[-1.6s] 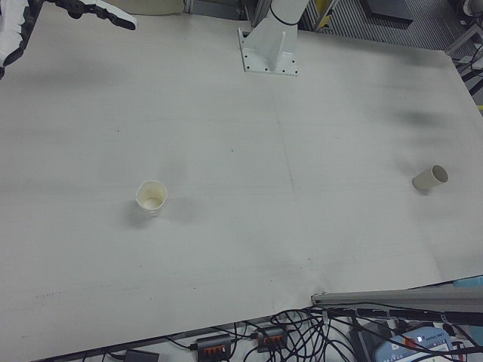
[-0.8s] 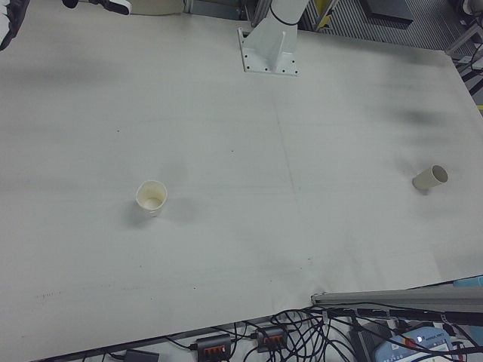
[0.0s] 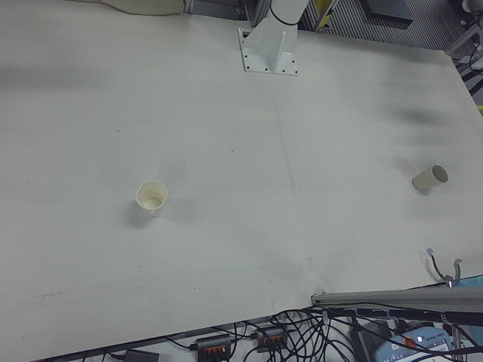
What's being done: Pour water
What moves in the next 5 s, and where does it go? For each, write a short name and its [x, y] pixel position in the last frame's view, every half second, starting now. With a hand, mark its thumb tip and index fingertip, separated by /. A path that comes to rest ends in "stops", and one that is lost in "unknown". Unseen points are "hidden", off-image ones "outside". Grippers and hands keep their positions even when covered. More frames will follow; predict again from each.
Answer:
left robot hand: outside outside [47, 24]/[0, 68] [41, 51]/[0, 107] [44, 55]/[0, 113] [46, 58]/[0, 119] [48, 60]/[0, 121] stops
right robot hand: outside outside outside [473, 137]/[481, 180] [452, 146]/[476, 193] [438, 152]/[472, 200] [434, 153]/[468, 202] [431, 154]/[462, 205] [428, 155]/[456, 207] [426, 156]/[454, 208] [424, 157]/[452, 209]

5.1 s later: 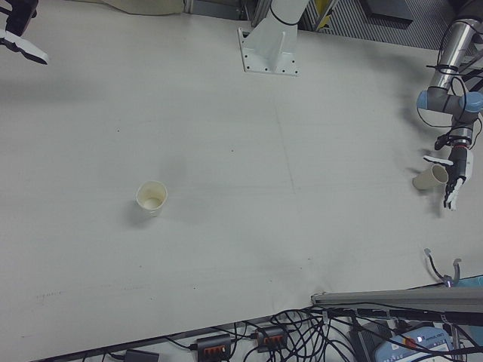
beige cylindrical cup: [430, 178] [430, 178] [430, 178] [431, 177] [433, 175] [434, 173] [436, 169] [439, 163] [441, 160] [442, 158] [443, 157]
left robot hand: [48, 62]/[0, 124] [50, 62]/[0, 124] [51, 62]/[0, 124] [56, 74]/[0, 139] [62, 91]/[0, 159] [68, 108]/[0, 179] [93, 135]/[18, 208] [124, 167]/[42, 240] [139, 169]/[64, 238] [152, 167]/[86, 231] [160, 167]/[99, 228]
right robot hand: [423, 157]/[451, 209] [422, 157]/[445, 204] [421, 157]/[439, 200] [422, 158]/[436, 194] [423, 161]/[434, 188] [425, 163]/[432, 181] [427, 160]/[433, 176] [429, 154]/[436, 170] [431, 152]/[438, 168] [432, 150]/[439, 166] [433, 149]/[440, 165]

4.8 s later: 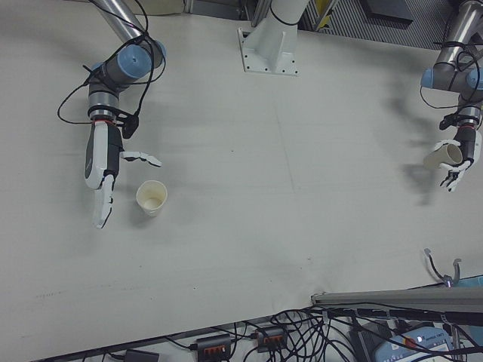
white paper cup: [152, 198] [152, 198] [152, 198] [152, 199] [153, 199] [154, 199] [155, 198] [158, 192] [164, 185] [175, 176] [190, 165]
beige cylindrical cup: [443, 157] [443, 157] [443, 156] [443, 156] [444, 155] [444, 155] [444, 155] [444, 155] [442, 155] [438, 154] [419, 152]
left robot hand: [161, 165]/[100, 227] [160, 169]/[99, 230] [159, 173]/[99, 232] [163, 179]/[104, 236] [167, 185]/[110, 239] [173, 186]/[129, 235] [178, 187]/[146, 229] [178, 188]/[157, 213] [183, 186]/[167, 201] [195, 179]/[178, 193] [211, 169]/[194, 184]
right robot hand: [433, 149]/[440, 165] [433, 149]/[440, 165] [433, 149]/[441, 164] [434, 148]/[441, 164] [434, 148]/[442, 164] [434, 147]/[442, 163] [435, 147]/[442, 163] [435, 148]/[442, 163] [433, 147]/[440, 163] [428, 146]/[436, 162] [409, 143]/[415, 159]

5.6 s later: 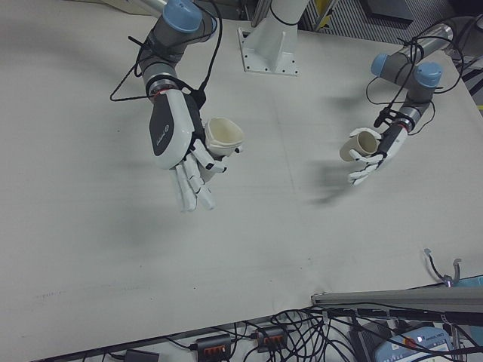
white paper cup: [219, 146] [268, 129] [284, 124] [300, 118] [283, 137] [257, 164] [253, 161] stops
beige cylindrical cup: [358, 146] [324, 137] [322, 136] [320, 135] [326, 137] [334, 141] [360, 155] [425, 174] [468, 184] [469, 182] [472, 180]
left robot hand: [240, 149]/[225, 169] [284, 137]/[288, 151] [301, 130]/[312, 140] [317, 122]/[337, 129] [321, 86]/[341, 89] [321, 42]/[340, 42] [307, 37]/[326, 37] [293, 35]/[307, 37] [286, 33]/[295, 36] [287, 32]/[296, 34] [288, 29]/[297, 31]
right robot hand: [350, 135]/[351, 152] [316, 126]/[314, 142] [314, 125]/[312, 141] [311, 123]/[310, 140] [317, 126]/[316, 142] [326, 130]/[324, 145] [352, 143]/[353, 160] [414, 166]/[421, 182] [456, 178]/[468, 194] [457, 176]/[470, 191] [462, 174]/[474, 191]

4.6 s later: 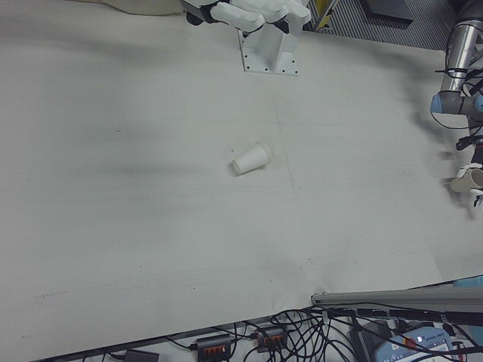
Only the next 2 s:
beige cylindrical cup: [469, 181] [473, 179] [477, 177] [479, 175] [481, 172]
left robot hand: [287, 32]/[296, 34] [288, 28]/[298, 30] [290, 25]/[299, 26] stops
right robot hand: [457, 176]/[470, 191] [463, 174]/[475, 191] [469, 172]/[480, 191] [475, 168]/[481, 191] [481, 164]/[481, 190]

